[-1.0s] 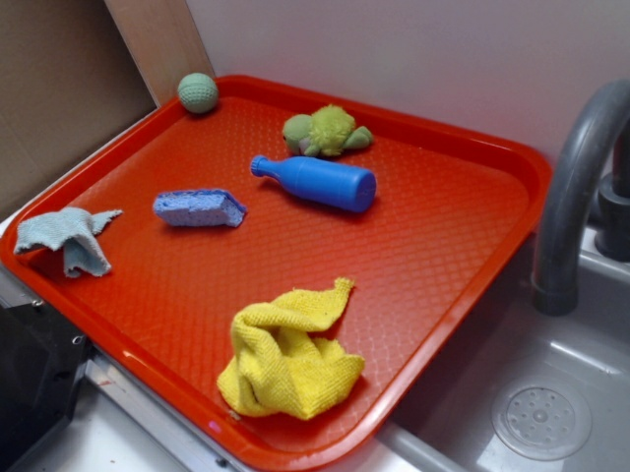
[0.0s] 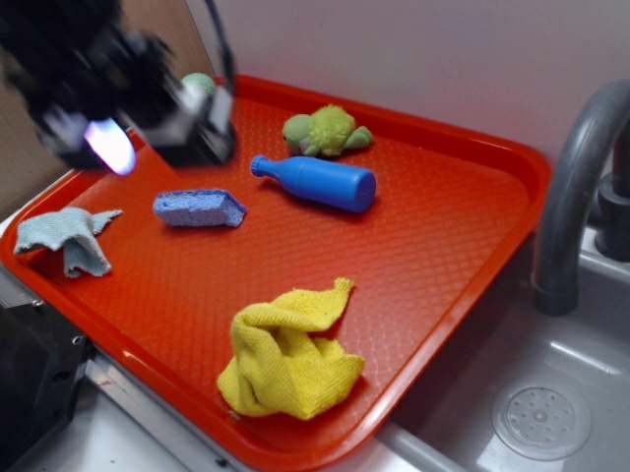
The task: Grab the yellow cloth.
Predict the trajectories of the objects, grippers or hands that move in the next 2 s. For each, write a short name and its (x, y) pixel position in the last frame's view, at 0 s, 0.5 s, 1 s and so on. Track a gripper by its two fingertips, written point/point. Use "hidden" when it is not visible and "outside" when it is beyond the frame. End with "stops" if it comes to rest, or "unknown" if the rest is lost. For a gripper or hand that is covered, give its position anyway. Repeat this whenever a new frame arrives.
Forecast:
yellow cloth: (289, 354) (289, 361) (315, 363) (153, 231) (14, 79)
black robot gripper: (118, 171)/(195, 162) (213, 328)/(274, 337) (276, 354)/(317, 371) (135, 232)/(155, 240) outside

